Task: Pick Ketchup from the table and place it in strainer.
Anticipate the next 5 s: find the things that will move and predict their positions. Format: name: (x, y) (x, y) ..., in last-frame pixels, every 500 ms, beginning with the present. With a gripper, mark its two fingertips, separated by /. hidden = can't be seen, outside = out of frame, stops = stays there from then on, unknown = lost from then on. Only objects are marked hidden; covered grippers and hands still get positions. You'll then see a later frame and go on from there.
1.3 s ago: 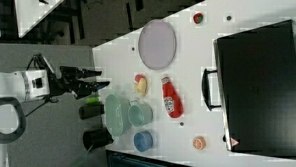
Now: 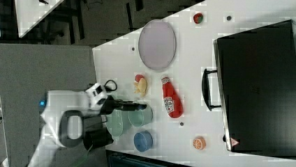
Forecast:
red ketchup bottle: (172, 99) (172, 99) (172, 99) (171, 98) (169, 96) (145, 100) (121, 104) (107, 108) (106, 112) (113, 114) (119, 116)
black two-finger gripper: (146, 107)/(138, 107) (158, 104)/(149, 104) (170, 102)/(159, 102) (176, 100)/(165, 100) (175, 99)/(166, 100) (151, 103)/(143, 103) (127, 107)/(120, 107) (113, 111)/(107, 111) (112, 116)/(106, 116) (116, 117)/(110, 117) (116, 114)/(111, 114)

